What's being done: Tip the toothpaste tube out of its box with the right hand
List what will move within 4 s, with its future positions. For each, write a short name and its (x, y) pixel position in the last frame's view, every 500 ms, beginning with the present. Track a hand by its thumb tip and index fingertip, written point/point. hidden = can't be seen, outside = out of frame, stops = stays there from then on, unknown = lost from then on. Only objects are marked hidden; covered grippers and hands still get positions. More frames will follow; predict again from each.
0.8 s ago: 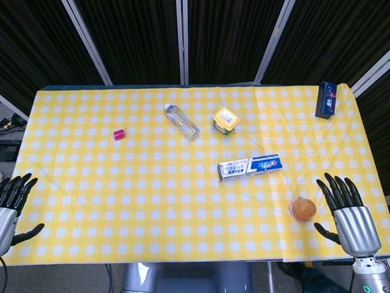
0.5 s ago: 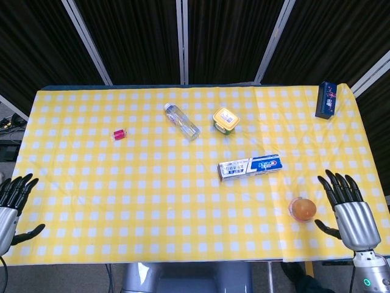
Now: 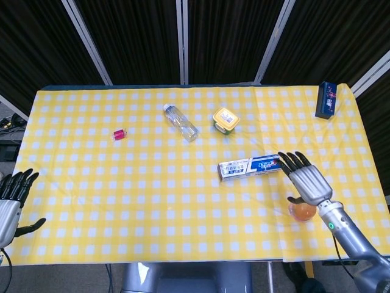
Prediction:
blue and white toothpaste box: (250, 167) (250, 167) (249, 167) (247, 162) (247, 144) (251, 126) (254, 139) (250, 168) (241, 183)
toothpaste tube: hidden hidden hidden hidden hidden (211, 146) (178, 150) (188, 138) (188, 138)
clear plastic bottle: (181, 123) (181, 123) (181, 123) (181, 123) (181, 123) (181, 123) (183, 120) (188, 116) (189, 115)
right robot hand: (288, 198)/(276, 160) (271, 185)/(259, 157) (257, 174)/(246, 154) (255, 168)/(245, 150) (254, 152)/(238, 138) (252, 140)/(232, 131) (257, 150)/(240, 137) (259, 176)/(245, 150) (256, 190)/(238, 153)

